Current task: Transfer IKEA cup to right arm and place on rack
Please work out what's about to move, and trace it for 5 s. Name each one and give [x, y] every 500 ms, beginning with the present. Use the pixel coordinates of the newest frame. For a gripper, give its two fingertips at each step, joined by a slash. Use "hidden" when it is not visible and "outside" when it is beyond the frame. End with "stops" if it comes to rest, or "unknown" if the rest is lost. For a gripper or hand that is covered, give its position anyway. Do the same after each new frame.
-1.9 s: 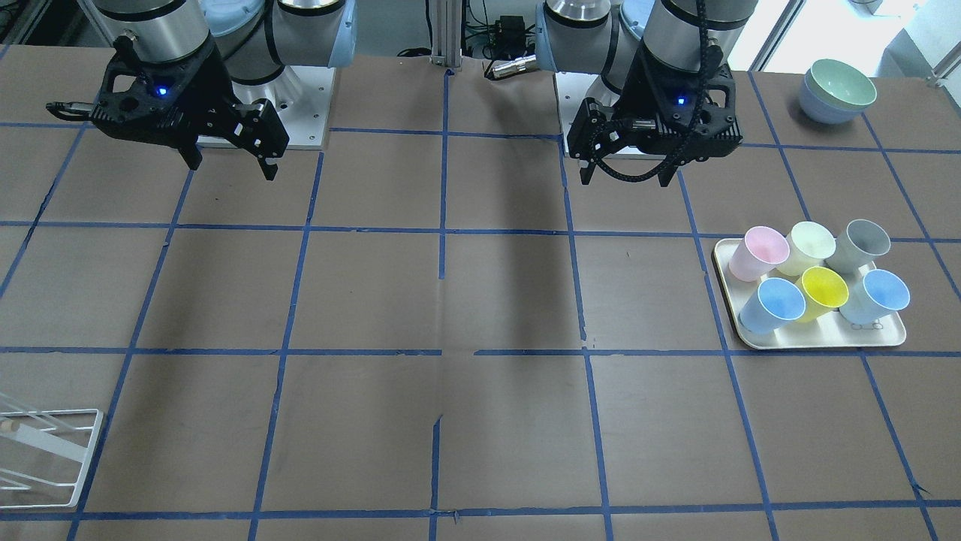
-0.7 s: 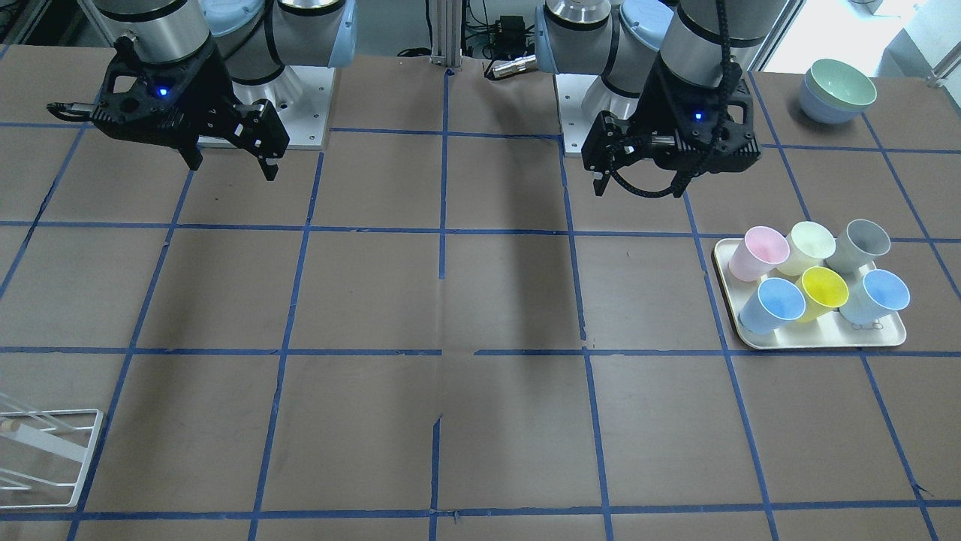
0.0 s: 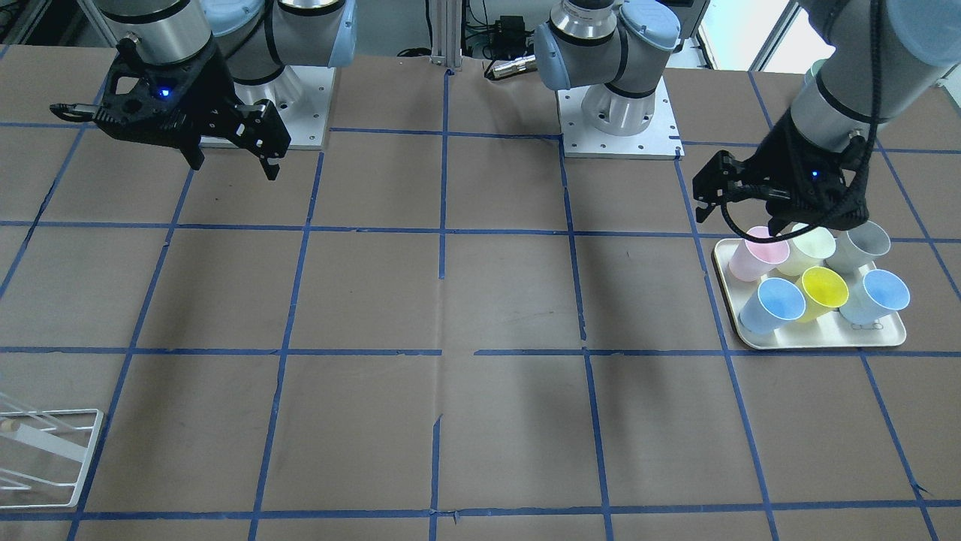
light blue cup: [772, 305] [772, 305] [772, 305] [772, 305] [770, 305] [767, 302] [760, 293] [747, 281] [656, 243] [577, 182] [508, 124]
robot's left gripper: [767, 230]/[701, 218] [829, 274]/[770, 246] [831, 303]/[781, 268] [817, 320]/[773, 285] [811, 331]/[769, 297] [793, 323]/[777, 310] [798, 318]/[796, 316] [770, 297]/[769, 297] [676, 259]/[676, 258] [599, 208]/[599, 207] [510, 143]/[510, 141]
robot's right gripper: [273, 177]/[205, 167] [273, 177]/[205, 168] [272, 177]/[204, 168] [272, 178]/[204, 168] [273, 177]/[205, 168] [276, 176]/[208, 167] [276, 174]/[208, 166] [310, 167]/[245, 166] [395, 119]/[344, 146] [385, 70]/[369, 120] [367, 74]/[378, 127]

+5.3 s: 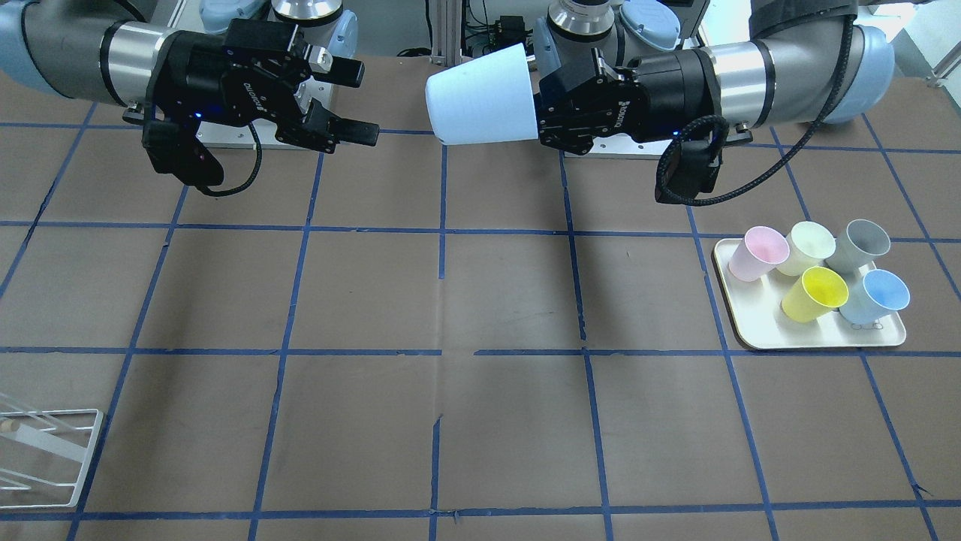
light blue cup: [482, 98] [464, 88] [447, 80] [447, 80] [448, 80] [448, 80] [449, 80] [383, 112] [316, 153] [252, 197] [187, 204]
robot's left gripper: [489, 122]/[489, 121] [460, 106]/[460, 104] [458, 106]/[457, 104] [458, 106]/[457, 105] [458, 106]/[457, 105] [458, 106]/[458, 104] [459, 109]/[458, 105] [475, 124]/[466, 79] [503, 147]/[481, 103] [558, 190]/[515, 163] [633, 201]/[570, 193]
robot's right gripper: [364, 81]/[379, 135] [368, 59]/[389, 122] [386, 46]/[408, 109] [397, 46]/[418, 106] [404, 46]/[423, 104] [417, 56]/[429, 96] [413, 55]/[425, 95] [350, 80]/[371, 119] [263, 118]/[289, 154] [237, 164]/[229, 184] [179, 173]/[141, 183]

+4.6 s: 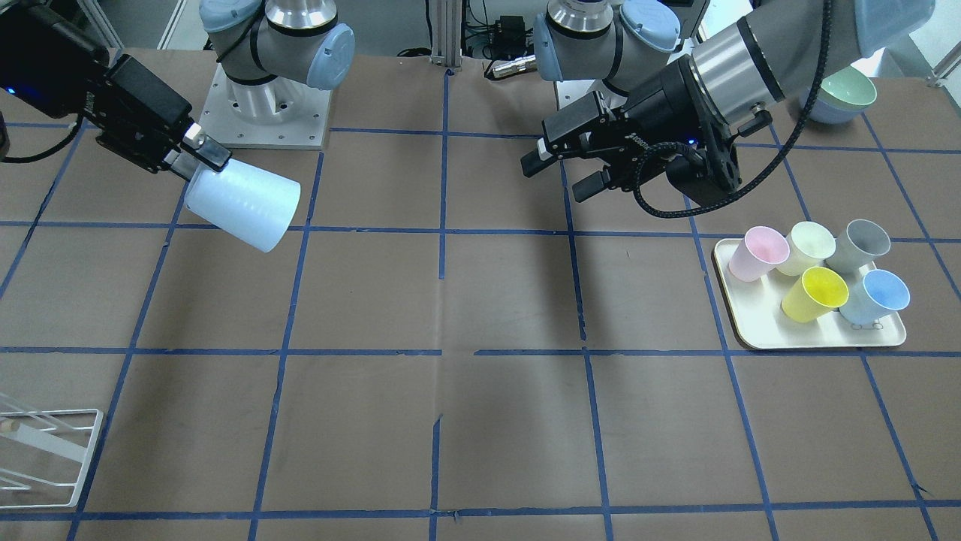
light blue cup: [243, 203] [178, 204] [97, 223] [30, 274] [5, 319] [0, 346] [1, 363] [4, 375] [10, 381] [15, 387] [20, 390]
robot's left gripper: [570, 193]/[523, 170] [641, 202]/[577, 196] [691, 192]/[621, 196] stops
robot's right gripper: [231, 167]/[219, 184] [169, 173]/[128, 182] [85, 203]/[30, 209] [25, 256]/outside [1, 292]/outside outside outside outside [8, 355]/outside [16, 363]/outside [21, 365]/outside

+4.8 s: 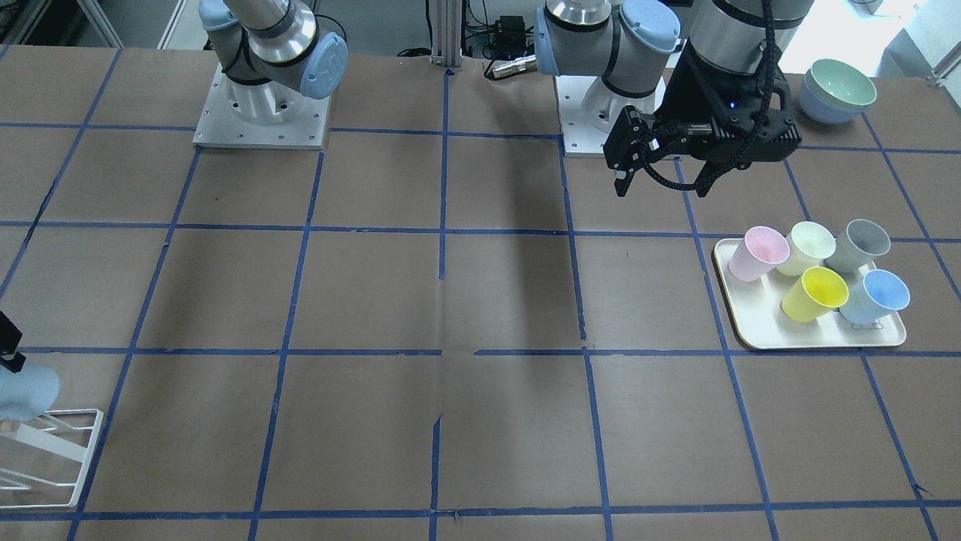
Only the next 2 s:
robot's right gripper: [20, 365]/outside [26, 361]/outside [22, 325]/outside [102, 236]/[28, 236] [230, 195]/[154, 197]

